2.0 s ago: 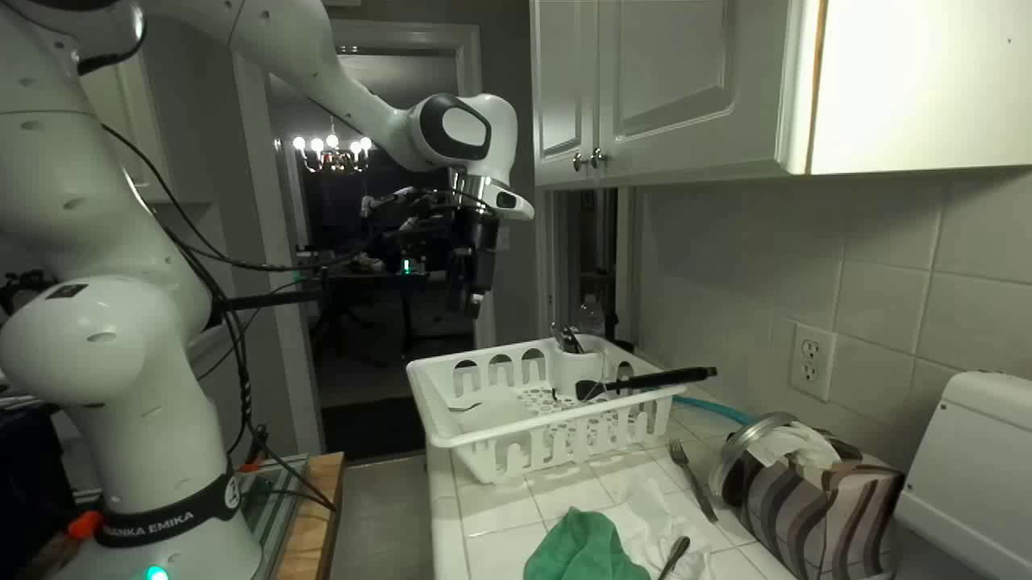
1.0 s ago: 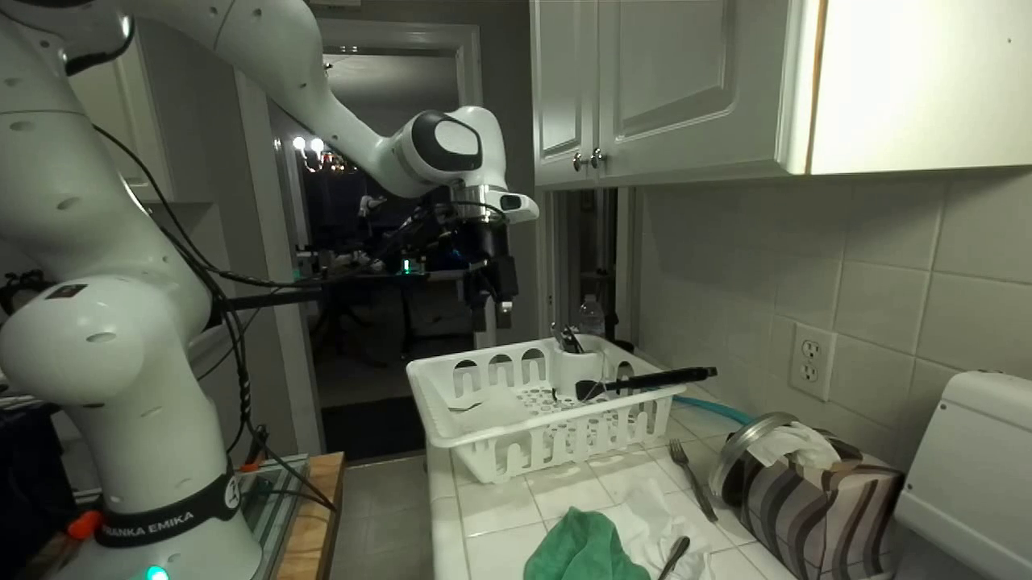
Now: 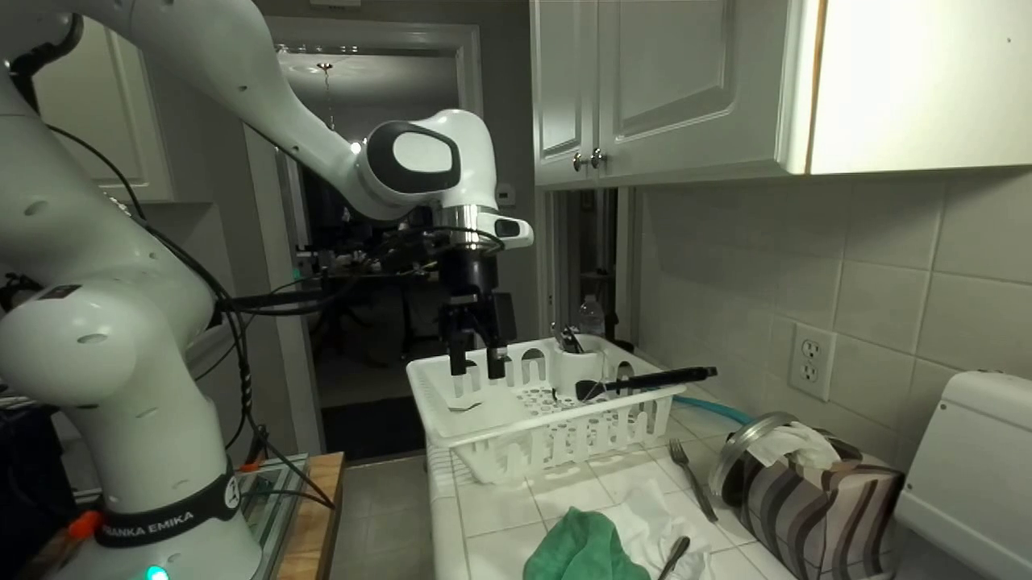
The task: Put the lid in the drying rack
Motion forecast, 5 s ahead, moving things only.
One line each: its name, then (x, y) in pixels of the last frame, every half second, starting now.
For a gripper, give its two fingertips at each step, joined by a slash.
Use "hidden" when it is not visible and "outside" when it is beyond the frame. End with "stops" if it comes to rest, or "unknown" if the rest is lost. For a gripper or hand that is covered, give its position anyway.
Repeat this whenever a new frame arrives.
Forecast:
silver metal pot lid: (753, 461) (753, 461) (753, 461) (753, 461) (753, 461) (753, 461) (753, 461) (755, 462) (759, 462) (764, 455) (765, 416)
gripper: (497, 377)/(462, 375) (569, 386)/(519, 401) (638, 441)/(568, 455) (661, 450)/(587, 464) (706, 419)/(633, 450) (764, 417)/(702, 457) (767, 392)/(719, 432) (762, 411)/(713, 448) (771, 434)/(727, 467) (775, 444)/(754, 460) (766, 426)/(755, 435)

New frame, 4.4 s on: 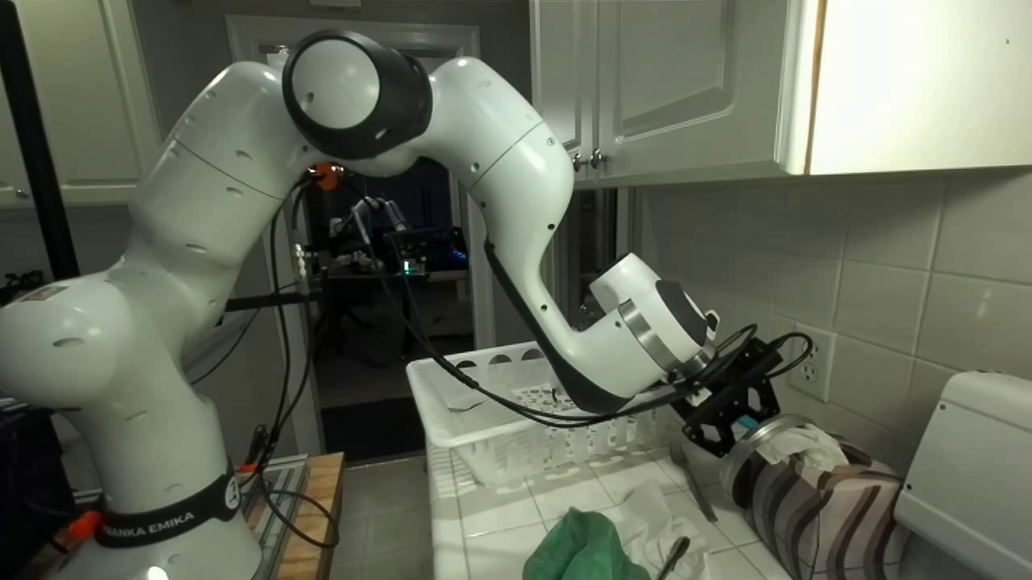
silver metal pot lid: (764, 462) (765, 424) (766, 385) (751, 357) (707, 354) (628, 346) (591, 316) (587, 319) (547, 348) (520, 395) (528, 398)
gripper: (775, 443)/(749, 463) (768, 436)/(757, 445) (763, 376)/(753, 385) (749, 345)/(738, 353) (713, 344)/(703, 352) (629, 334)/(619, 342) (595, 306)/(585, 314) (591, 309)/(582, 317) (548, 339)/(539, 345) (523, 389)/(513, 394) (534, 391)/(524, 398)

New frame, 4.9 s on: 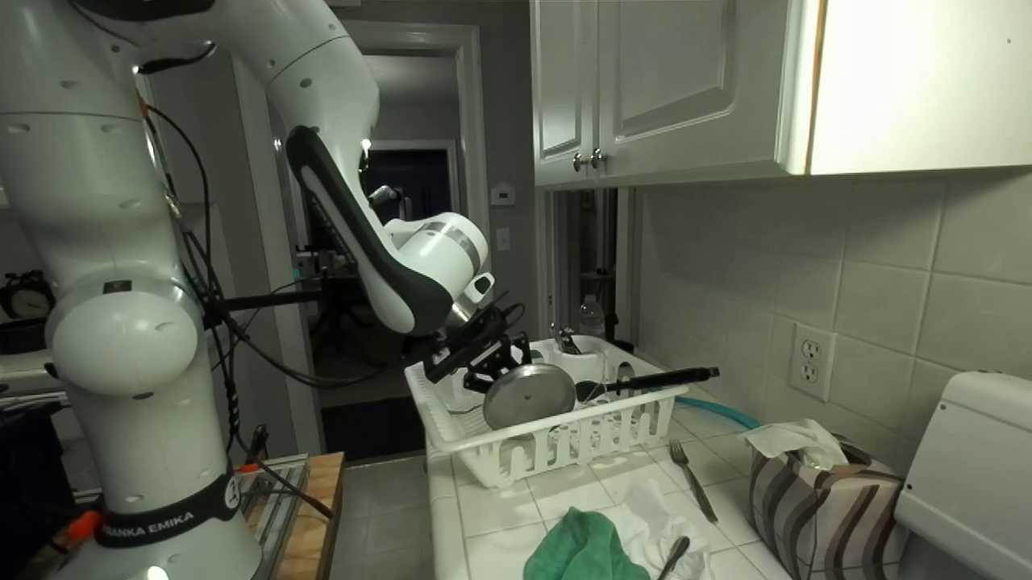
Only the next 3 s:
silver metal pot lid: (529, 398) (521, 398) (512, 399) (505, 400) (505, 410) (506, 420) (506, 427)
gripper: (532, 391)/(523, 398) (530, 377)/(521, 385) (512, 387)/(502, 394) (509, 392)/(499, 399) (515, 389)/(492, 405) (543, 334)/(510, 367) (563, 289)/(535, 316)

